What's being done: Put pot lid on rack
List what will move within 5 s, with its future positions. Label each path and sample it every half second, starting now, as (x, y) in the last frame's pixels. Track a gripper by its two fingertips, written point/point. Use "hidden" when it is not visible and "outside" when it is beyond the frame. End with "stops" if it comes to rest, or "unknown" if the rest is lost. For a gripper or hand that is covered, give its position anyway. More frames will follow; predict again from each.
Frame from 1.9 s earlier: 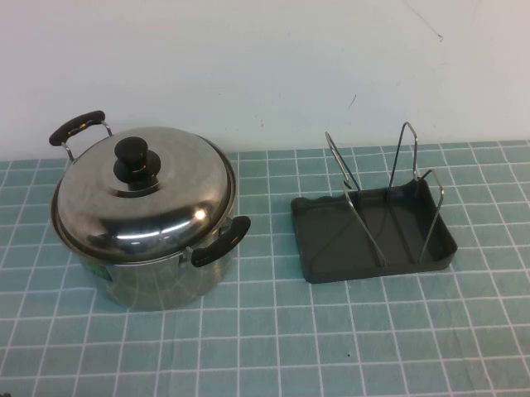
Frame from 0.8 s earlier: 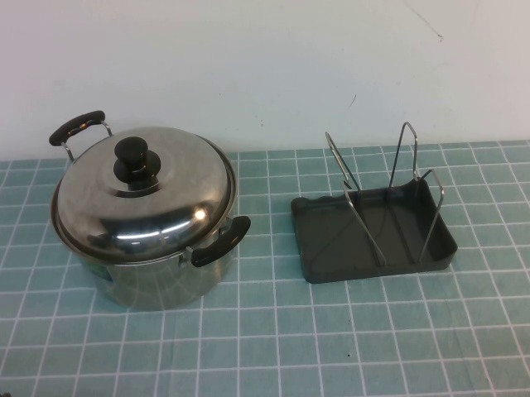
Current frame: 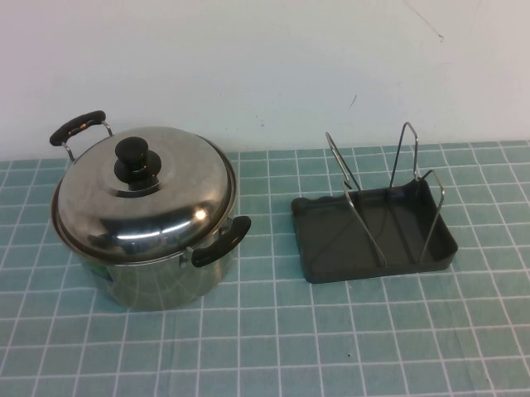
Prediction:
steel pot lid with black knob: (142, 193) (142, 193) (142, 193) (142, 193) (142, 193) (142, 193) (147, 185) (156, 173) (223, 134) (351, 84) (397, 84)
steel pot with black handles: (147, 218) (147, 218) (147, 218) (147, 218) (147, 218) (147, 218) (152, 217) (159, 216) (163, 215) stops
robot's left gripper: outside outside (8, 131)/(30, 133) (94, 121)/(151, 128) (114, 121)/(139, 122) (82, 109)/(143, 103) (119, 160)/(176, 160) (149, 150)/(186, 155) (167, 33)/(196, 29) outside (333, 7)/(362, 9)
robot's right gripper: outside outside outside outside outside outside outside outside outside (528, 175)/outside (479, 94)/(478, 105)

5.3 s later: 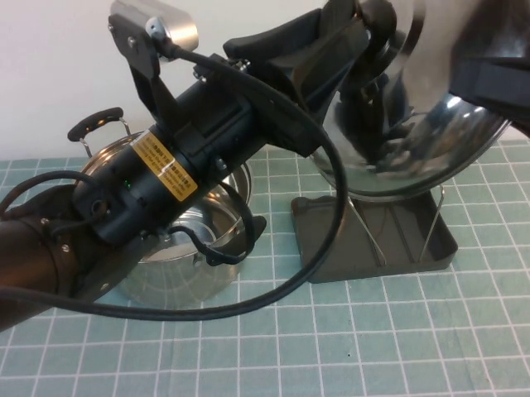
steel pot lid with black knob: (419, 84) (417, 63) (408, 66) (386, 108) (382, 144) (386, 165) stops
robot's left gripper: (346, 21)/(375, 27) (276, 15)/(338, 33) (143, 109)/(145, 110) (76, 126)/(77, 127) (129, 190)/(129, 191) (78, 198)/(79, 199) outside outside (8, 360)/(9, 360) (9, 359)/(9, 360) (4, 388)/(4, 388)
robot's right gripper: (453, 77)/(452, 80) (449, 46)/(450, 46) (397, 99)/(399, 98) (388, 158)/(390, 156) (387, 194)/(388, 192) (384, 190)/(402, 165) (470, 79)/(482, 61) outside outside outside outside

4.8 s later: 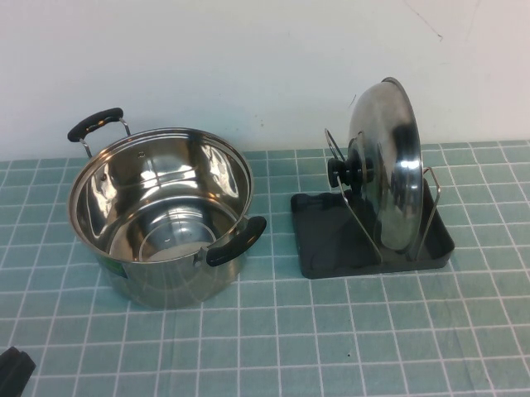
robot's left gripper: (13, 365)/(14, 365) outside outside outside stops

